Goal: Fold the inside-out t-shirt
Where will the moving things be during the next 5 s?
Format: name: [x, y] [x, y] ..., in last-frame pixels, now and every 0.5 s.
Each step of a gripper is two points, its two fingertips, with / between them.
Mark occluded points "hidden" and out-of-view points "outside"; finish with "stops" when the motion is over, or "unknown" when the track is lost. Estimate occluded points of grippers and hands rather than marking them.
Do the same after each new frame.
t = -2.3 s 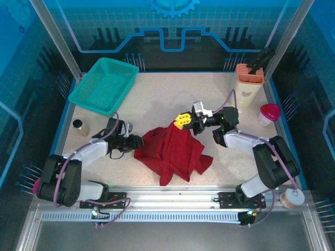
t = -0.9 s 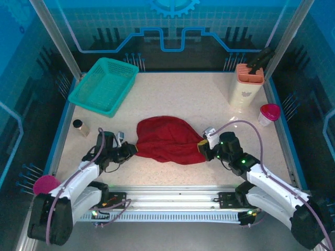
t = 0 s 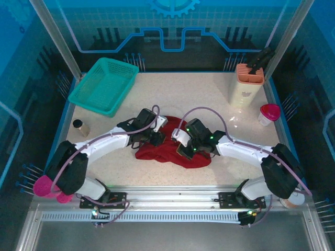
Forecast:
red t-shirt: [172, 145] [160, 134] [164, 152] [164, 148] [162, 142] [164, 144] [167, 147] [167, 146] [166, 144] stops
robot's left gripper: [160, 137]/[163, 138] [138, 106]/[139, 105] [153, 146]/[161, 147] [157, 146]/[158, 146] [142, 127]/[145, 125] [149, 139]/[156, 139] [162, 146]/[171, 146] [165, 134]/[165, 134] [156, 153]/[156, 153] [156, 155]/[156, 155] [152, 155]/[152, 155]
robot's right gripper: [178, 150]/[178, 150] [180, 136]/[180, 135] [184, 157]/[185, 146] [177, 158]/[184, 155] [189, 140]/[189, 140] [181, 146]/[188, 143] [184, 153]/[185, 153] [197, 135]/[198, 135] [188, 141]/[199, 136] [186, 137]/[197, 132] [190, 128]/[199, 126]

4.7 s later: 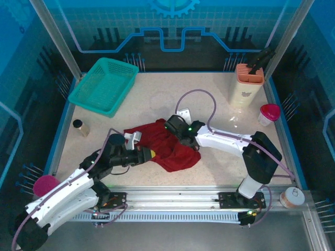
robot's left gripper: [154, 154]/[154, 154] [151, 158]/[151, 158] [149, 161]/[150, 161] [148, 161]/[148, 161] [148, 160]/[148, 160] [148, 159]/[148, 159] [149, 149]/[149, 149] [151, 149]/[151, 149] [147, 158]/[147, 158] [142, 161]/[145, 160] [141, 163]/[148, 160]
robot's right gripper: [184, 128]/[195, 125] [188, 130]/[199, 130] [184, 145]/[196, 144] [178, 150]/[192, 149] [175, 140]/[189, 140] [182, 137]/[193, 138] [196, 129]/[197, 129] [184, 156]/[193, 152] [174, 152]/[187, 147] [178, 141]/[191, 138] [177, 144]/[190, 141]

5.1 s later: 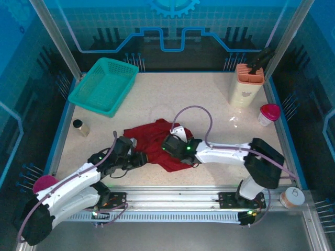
red t-shirt: [164, 144] [164, 144] [164, 144] [164, 144] [165, 143] [166, 106] [185, 118] [188, 108] [177, 92] [183, 113] [178, 102]
robot's left gripper: [141, 161]/[146, 160] [145, 154]/[145, 153] [145, 151]/[146, 151] [146, 148]/[146, 148] [147, 145]/[147, 145] [138, 69]/[139, 70] [133, 92]/[133, 93] [139, 47]/[140, 47] [129, 60]/[129, 60] [115, 68]/[115, 68] [133, 42]/[133, 42]
robot's right gripper: [175, 147]/[189, 142] [160, 153]/[171, 142] [179, 135]/[195, 133] [194, 135]/[206, 136] [194, 131]/[195, 131] [213, 67]/[214, 67] [253, 77]/[254, 76] [224, 42]/[225, 42] [236, 43]/[236, 42] [241, 59]/[241, 58] [212, 37]/[213, 37]

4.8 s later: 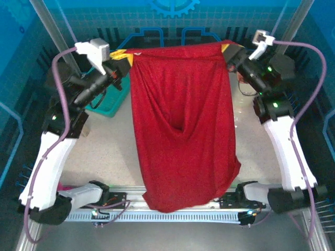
red t-shirt: [185, 124] [171, 82] [173, 90] [174, 111] [174, 112] [173, 113] [173, 113] [173, 113] [173, 113] [168, 121] [167, 124]
robot's left gripper: [129, 52]/[129, 52] [128, 24]/[128, 24] [142, 135]/[148, 135] [150, 140]/[158, 138] [158, 142]/[158, 142] [151, 158]/[156, 157] [149, 133]/[158, 131] [154, 135]/[163, 132] [148, 141]/[157, 138] [147, 140]/[155, 137] [153, 147]/[162, 144]
robot's right gripper: [225, 43]/[225, 43] [216, 22]/[217, 22] [192, 131]/[196, 129] [186, 133]/[195, 132] [192, 146]/[194, 146] [182, 125]/[190, 125] [176, 128]/[176, 128] [179, 127]/[186, 126] [178, 120]/[184, 119] [160, 140]/[162, 139] [175, 136]/[181, 134]

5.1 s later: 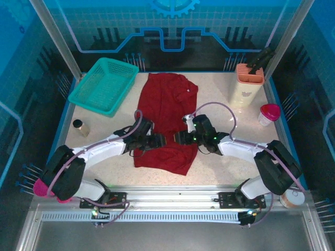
red t-shirt: [166, 124] [166, 124] [161, 137] stops
robot's left gripper: [154, 146]/[163, 143] [159, 139]/[160, 139] [155, 148]/[155, 148] [149, 151]/[149, 151] [156, 140]/[164, 144] [169, 141]/[169, 141] [167, 138]/[168, 138] [165, 137]/[165, 137] [163, 139]/[163, 139] [158, 137]/[158, 137] [156, 140]/[157, 140]
robot's right gripper: [175, 136]/[182, 134] [182, 130]/[183, 130] [168, 147]/[175, 142] [181, 135]/[181, 135] [178, 137]/[178, 137] [186, 132]/[186, 132] [184, 129]/[184, 129] [174, 144]/[178, 139] [162, 151]/[166, 144] [165, 148]/[165, 148] [154, 149]/[154, 149]

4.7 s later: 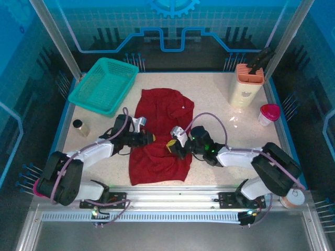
robot's left gripper: [155, 139]/[155, 138] [154, 139]/[159, 138] [158, 147]/[165, 148] [162, 149]/[163, 150] [168, 145]/[168, 145] [162, 143]/[162, 143] [154, 140]/[154, 140] [152, 141]/[152, 141] [151, 147]/[151, 147] [152, 147]/[152, 147] [150, 142]/[150, 142]
robot's right gripper: [168, 146]/[168, 146] [150, 153]/[151, 150] [176, 148]/[181, 144] [183, 145]/[188, 142] [169, 154]/[171, 146] [164, 152]/[165, 151] [157, 156]/[157, 155] [174, 151]/[174, 148] [159, 165]/[158, 159] [161, 156]/[159, 150] [156, 154]/[156, 150]

